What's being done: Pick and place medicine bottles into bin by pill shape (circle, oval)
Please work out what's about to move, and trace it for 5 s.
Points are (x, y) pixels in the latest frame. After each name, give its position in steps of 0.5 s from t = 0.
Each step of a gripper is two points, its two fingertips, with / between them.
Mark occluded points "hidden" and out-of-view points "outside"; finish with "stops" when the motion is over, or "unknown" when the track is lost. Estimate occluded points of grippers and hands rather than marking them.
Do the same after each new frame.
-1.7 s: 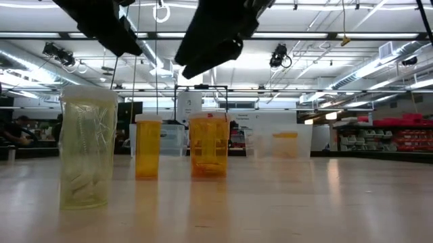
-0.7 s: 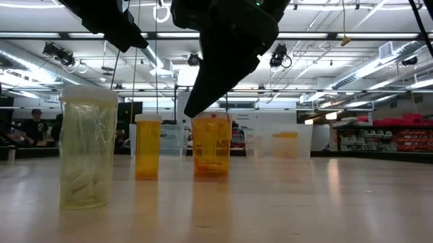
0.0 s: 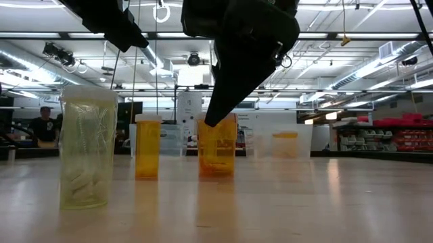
wide orange pill bottle: (217, 144) (220, 141) (223, 131) (226, 95) (229, 60) (237, 73) (252, 97) (263, 123) (266, 137) (265, 140) (265, 142)
robot's right gripper: (211, 124)/(210, 125) (215, 125)/(215, 127) (221, 115)/(219, 117) (225, 84)/(225, 90) (227, 40)/(229, 51) (228, 63)/(233, 68) (244, 86)/(251, 87) (260, 117)/(268, 116) (265, 133)/(272, 134) (258, 130)/(266, 132) (257, 130)/(266, 132)

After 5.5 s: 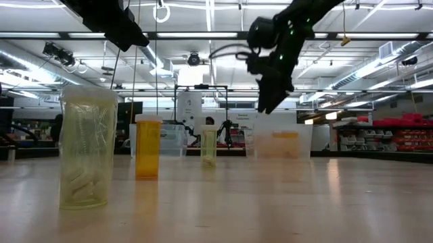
robot's left gripper: (148, 44)/(147, 43) (148, 44)/(147, 42) (169, 12)/(168, 9) (199, 38)/(199, 38) (227, 84)/(231, 81) (219, 115)/(231, 113) (207, 130)/(220, 131) (205, 141)/(216, 143) (205, 142)/(213, 143) (212, 137)/(218, 137) (217, 111)/(222, 111)
robot's right gripper: (259, 113)/(267, 116) (277, 64)/(283, 71) (295, 49)/(300, 59) (300, 51)/(302, 56) (304, 54)/(305, 58) (326, 45)/(322, 51) (332, 27)/(327, 37) stops

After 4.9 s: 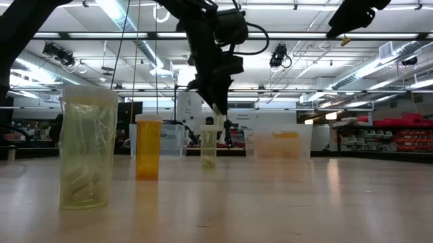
small pale yellow pill bottle: (218, 118) (196, 120) (183, 119) (177, 134) (175, 140) stops
robot's left gripper: (219, 114)/(224, 113) (196, 114)/(199, 115) (180, 113)/(184, 114) (176, 131)/(181, 132) (175, 139)/(181, 140) (174, 139)/(182, 142) (178, 122)/(187, 124) (194, 117)/(202, 117) (198, 113)/(202, 109) (191, 111)/(195, 106) (183, 130)/(187, 127)
robot's right gripper: (329, 27)/(327, 38) (327, 29)/(327, 41) (323, 35)/(325, 45) (322, 35)/(325, 45) (322, 35)/(325, 45) (322, 35)/(325, 45) (322, 35)/(325, 45) (322, 35)/(325, 45) (326, 37)/(326, 46) stops

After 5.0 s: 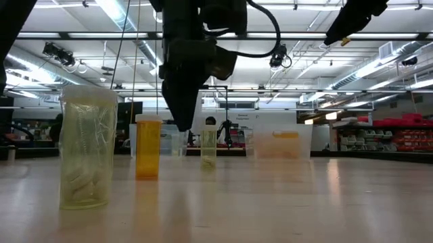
small pale yellow pill bottle: (208, 146) (208, 146) (208, 146) (207, 131) (207, 128) (199, 112) (184, 106) (162, 123) (159, 136) (159, 142) (159, 142)
robot's left gripper: (183, 130)/(187, 127) (200, 146)/(203, 148) (205, 147)/(207, 148) (205, 131)/(206, 130) (205, 126)/(207, 126) (196, 105)/(200, 104) (180, 89)/(184, 90) (156, 115)/(160, 116) (158, 131)/(162, 132) (155, 136)/(160, 138) (157, 137)/(162, 138)
robot's right gripper: (327, 38)/(325, 45) (327, 38)/(325, 45) (327, 37)/(325, 45) (326, 37)/(325, 45) (324, 35)/(323, 43) (322, 33)/(322, 42) (321, 32)/(323, 43) stops

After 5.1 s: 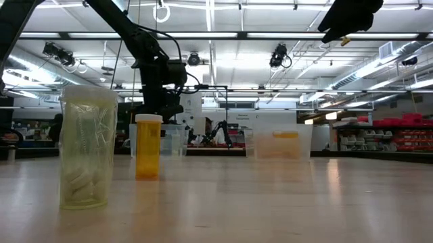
slim orange pill bottle: (147, 146) (147, 146) (147, 146) (147, 146) (147, 146) (147, 146) (147, 146) (148, 146) (150, 146) (162, 134) (198, 96)
robot's left gripper: (157, 137)/(162, 138) (156, 137)/(163, 138) (156, 130)/(166, 132) (169, 111)/(176, 108) (179, 96)/(181, 88) (147, 85)/(150, 74) (118, 127)/(116, 125) (143, 138)/(144, 136) (154, 137)/(155, 137) (166, 135)/(166, 135) (205, 90)/(207, 88)

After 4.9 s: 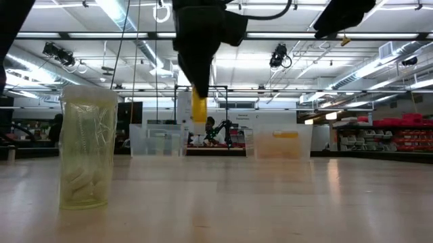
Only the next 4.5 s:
slim orange pill bottle: (199, 100) (196, 80) (162, 110) (163, 123) (165, 135) (169, 141) (175, 142) stops
robot's left gripper: (201, 99)/(203, 97) (196, 78)/(199, 79) (163, 107)/(166, 109) (151, 131)/(154, 133) (165, 135)/(169, 137) (175, 136)/(180, 137) (175, 136)/(180, 137) (174, 133)/(182, 134) (184, 106)/(192, 104) (199, 84)/(200, 75)

